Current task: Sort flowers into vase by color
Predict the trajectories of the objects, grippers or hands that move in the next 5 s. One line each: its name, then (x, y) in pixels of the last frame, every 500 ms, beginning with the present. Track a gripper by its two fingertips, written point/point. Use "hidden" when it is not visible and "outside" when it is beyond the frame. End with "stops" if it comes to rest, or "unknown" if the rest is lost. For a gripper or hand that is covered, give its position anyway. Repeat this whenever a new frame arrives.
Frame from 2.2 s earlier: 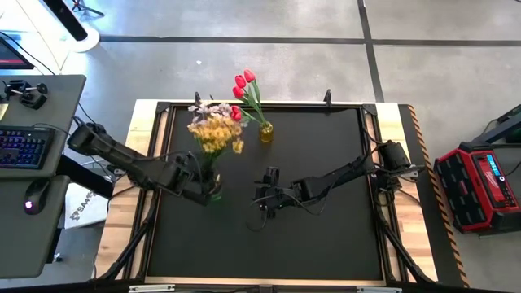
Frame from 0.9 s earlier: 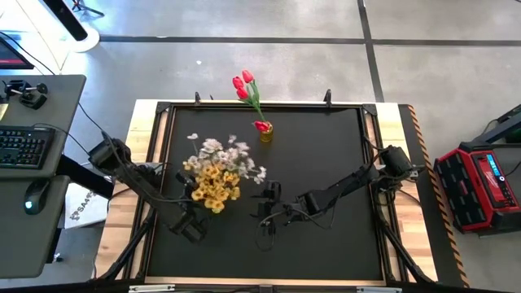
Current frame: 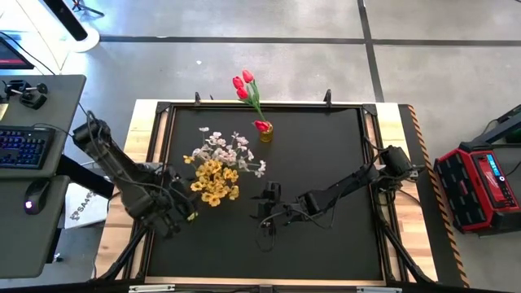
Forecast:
green vase with yellow and white flowers: (221, 168) (221, 168) (220, 169) (219, 170) (213, 173) (206, 177) (205, 180) (205, 210) (194, 218) (188, 220) (185, 222)
left gripper: (207, 186)/(217, 197) (205, 186)/(216, 196) (204, 187)/(215, 197) (204, 188)/(215, 198) (199, 191)/(211, 201) (191, 196)/(203, 205) (187, 199)/(200, 208) (181, 215)/(194, 223) (169, 220)/(184, 228) (164, 222)/(180, 230) (161, 223)/(178, 231)

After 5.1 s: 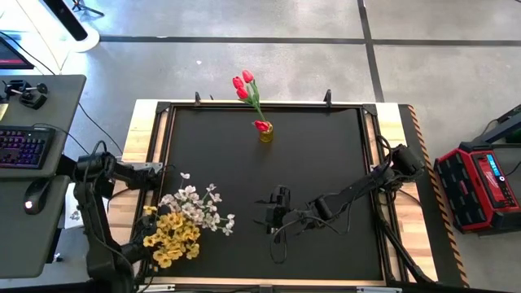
left gripper: (160, 223)/(177, 231) (179, 203)/(187, 212) (197, 182)/(196, 193) (215, 162)/(205, 174) (203, 145)/(199, 153) (193, 133)/(193, 138) (190, 144)/(190, 148) (188, 149)/(188, 153) (193, 154)/(192, 158) (197, 158)/(196, 162) (200, 163)/(199, 167)
right gripper: (254, 202)/(252, 221) (263, 203)/(264, 222) (272, 204)/(276, 223) (282, 205)/(287, 224) (302, 187)/(305, 202) (319, 174)/(319, 183) (323, 176)/(324, 179) (329, 168)/(329, 170) (329, 172)/(329, 174) (327, 174)/(327, 175) (326, 168)/(326, 170)

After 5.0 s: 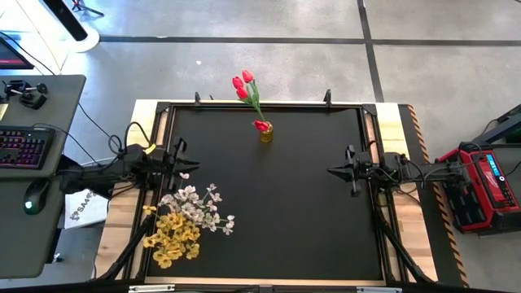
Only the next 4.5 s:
left gripper: (200, 163)/(199, 167) (202, 167)/(201, 171) (202, 167)/(201, 172) (202, 170)/(200, 175) (201, 173)/(199, 177) (201, 173)/(199, 177) (201, 173)/(199, 177) (205, 169)/(204, 173) stops

